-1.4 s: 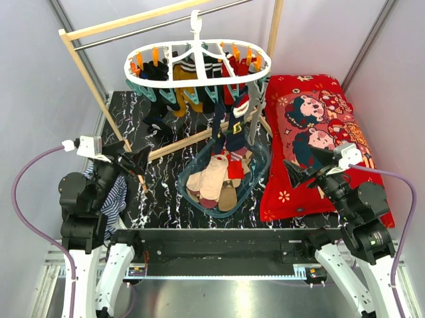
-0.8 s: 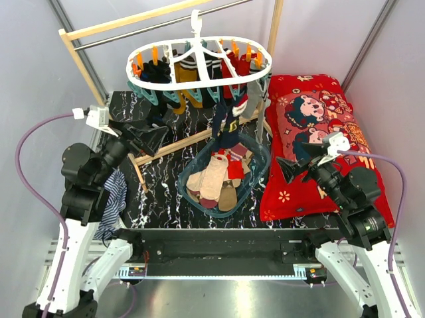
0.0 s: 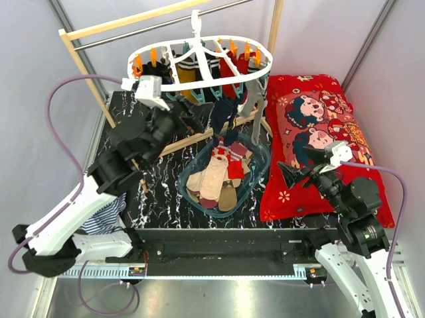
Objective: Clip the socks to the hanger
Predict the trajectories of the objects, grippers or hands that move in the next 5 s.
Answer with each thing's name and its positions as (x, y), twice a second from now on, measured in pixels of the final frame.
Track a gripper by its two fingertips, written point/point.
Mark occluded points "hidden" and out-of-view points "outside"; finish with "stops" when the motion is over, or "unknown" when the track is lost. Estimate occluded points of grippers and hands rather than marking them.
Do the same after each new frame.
beige reindeer sock with red cuff: (214, 174) (214, 174) (214, 174) (214, 174) (214, 174) (214, 174) (214, 174) (224, 190) (230, 198) (230, 196) (233, 189)
beige sock with red cuff: (214, 177) (214, 177) (214, 177) (214, 177) (214, 177) (214, 177) (214, 177) (223, 190) (229, 198) stops
blue plastic basket: (224, 175) (224, 175) (224, 175) (224, 175) (224, 175) (224, 175) (224, 175) (227, 183) (230, 188) stops
robot's left gripper: (187, 101)/(211, 103) (186, 94)/(208, 93) (192, 94)/(209, 93) (195, 89)/(204, 88) (194, 89)/(201, 88) (196, 95)/(203, 95) stops
robot's right gripper: (278, 160)/(302, 147) (282, 164)/(307, 151) (283, 165)/(308, 151) (283, 165)/(307, 152) (266, 161)/(286, 151) (245, 160)/(261, 160) (208, 161)/(224, 159) (212, 183)/(228, 181) (227, 186)/(247, 183) (236, 172)/(250, 174) (238, 176)/(243, 177)

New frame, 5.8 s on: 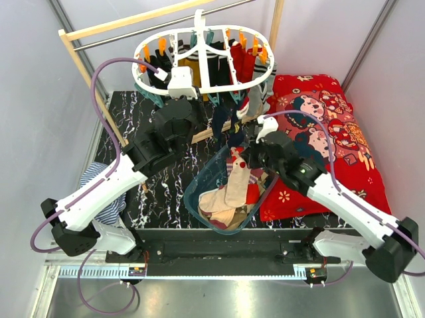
beige reindeer sock with red cuff: (238, 178) (228, 165) (217, 151) (212, 144) (212, 141) (211, 141) (209, 142) (209, 141) (209, 140) (209, 140) (208, 137)
robot's left gripper: (195, 97)/(200, 97) (196, 98)/(201, 97) (198, 98)/(204, 98) (196, 97)/(201, 97) (196, 99)/(202, 98) (197, 99)/(203, 99) (198, 100)/(203, 99) (199, 99)/(204, 99) (200, 99)/(205, 99) (200, 99)/(206, 99) (196, 103)/(215, 103)
robot's right gripper: (242, 154)/(242, 154) (235, 153)/(235, 153) (219, 134)/(219, 134) (211, 128)/(211, 128) (211, 121)/(211, 121) (208, 121)/(208, 121) (208, 120)/(208, 120) (208, 118)/(208, 118) (208, 116)/(208, 116) stops

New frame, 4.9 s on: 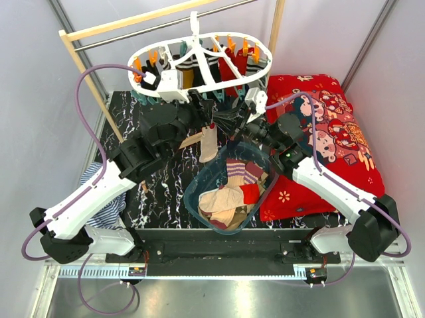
robot's left gripper: (198, 102)/(212, 101) (181, 104)/(208, 103) (172, 107)/(193, 105) (176, 110)/(198, 107) (172, 103)/(193, 100) (174, 100)/(191, 98) (177, 97)/(184, 97) (177, 97)/(183, 96) (178, 98)/(184, 97) (180, 98)/(185, 97) (183, 99)/(187, 99)
robot's right gripper: (208, 114)/(208, 114) (209, 112)/(209, 112) (210, 110)/(210, 110) (210, 110)/(211, 109) (210, 110)/(211, 109) (210, 110)/(211, 109) (210, 110)/(211, 109) (209, 118)/(217, 107) (229, 141)/(241, 133) (237, 176)/(248, 179) (244, 189)/(253, 194)

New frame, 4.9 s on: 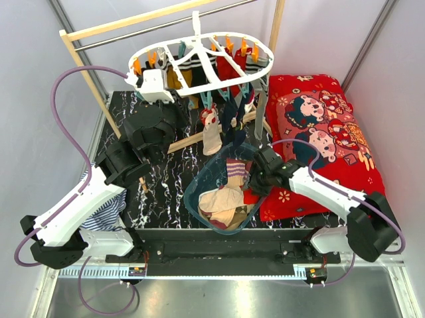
white oval clip hanger: (201, 64) (201, 66) (203, 67) (201, 67) (200, 68) (199, 68) (195, 67) (191, 68) (193, 67) (201, 63) (207, 61)
beige reindeer sock with red cuff: (211, 131) (212, 129) (214, 126) (215, 125) (214, 123) (210, 120) (207, 114) (205, 115) (208, 116) (211, 118) (213, 119)
robot's left gripper: (182, 98)/(187, 98) (183, 98)/(183, 98) (183, 98)/(183, 98) (185, 100)/(185, 100) (184, 101)/(184, 101) (183, 101)/(183, 101) (185, 99)/(185, 99) (185, 100)/(186, 100) (174, 105)/(197, 103) (176, 105)/(195, 104) (181, 101)/(199, 100)
robot's right gripper: (243, 188)/(252, 193) (248, 191)/(249, 192) (251, 179)/(251, 179) (243, 171)/(255, 166) (219, 148)/(226, 131) (200, 123)/(205, 102) (189, 115)/(193, 97) (189, 106)/(190, 103) stops

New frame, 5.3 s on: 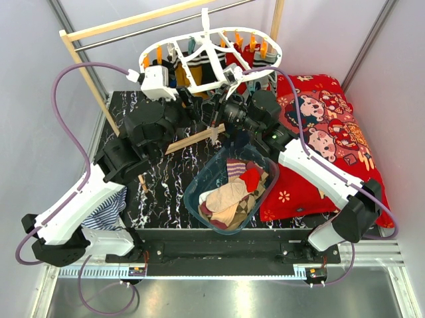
beige reindeer sock with red cuff: (214, 119) (217, 120) (218, 120) (217, 119) (217, 119) (215, 120) (213, 123) (212, 125) stops
robot's left gripper: (182, 99)/(200, 97) (179, 100)/(194, 97) (183, 98)/(197, 96) (184, 99)/(195, 97) (185, 100)/(195, 98) (189, 97)/(194, 96) (186, 96)/(191, 95) (183, 95)/(188, 95) (181, 97)/(186, 96) stops
robot's right gripper: (187, 108)/(189, 106) (187, 108)/(189, 107) (188, 109)/(189, 107) (188, 109)/(190, 107) (189, 109)/(191, 107) (189, 124)/(197, 115) (225, 159)/(239, 154) (249, 176)/(261, 181) (252, 177)/(259, 181) (254, 180)/(254, 180) (251, 167)/(251, 167)

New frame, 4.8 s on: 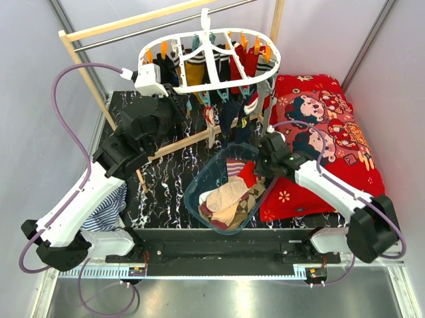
beige reindeer sock with red cuff: (210, 125) (208, 127) (209, 126) (209, 125) (210, 123) (211, 125) (213, 125) (214, 125) (215, 125) (220, 126) (219, 123)
beige sock with red cuff: (232, 189) (223, 181) (209, 163) (195, 145) (198, 136) (198, 134) (197, 133) (198, 132) (197, 129) (194, 129) (193, 128)
robot's left gripper: (181, 97)/(185, 96) (179, 96)/(184, 96) (182, 96)/(186, 95) (184, 97)/(188, 97) (184, 99)/(188, 99) (183, 99)/(188, 99) (186, 100)/(191, 100) (185, 99)/(189, 100) (185, 99)/(190, 99) (165, 98)/(189, 101) (155, 104)/(177, 104)
robot's right gripper: (254, 172)/(254, 172) (230, 162)/(230, 162) (202, 143)/(202, 143) (194, 128)/(194, 128) (199, 113)/(199, 113) (198, 113)/(198, 113) (198, 112)/(198, 112) (197, 109)/(197, 109) (196, 106)/(196, 106) (195, 103)/(195, 103) (195, 102)/(195, 102)

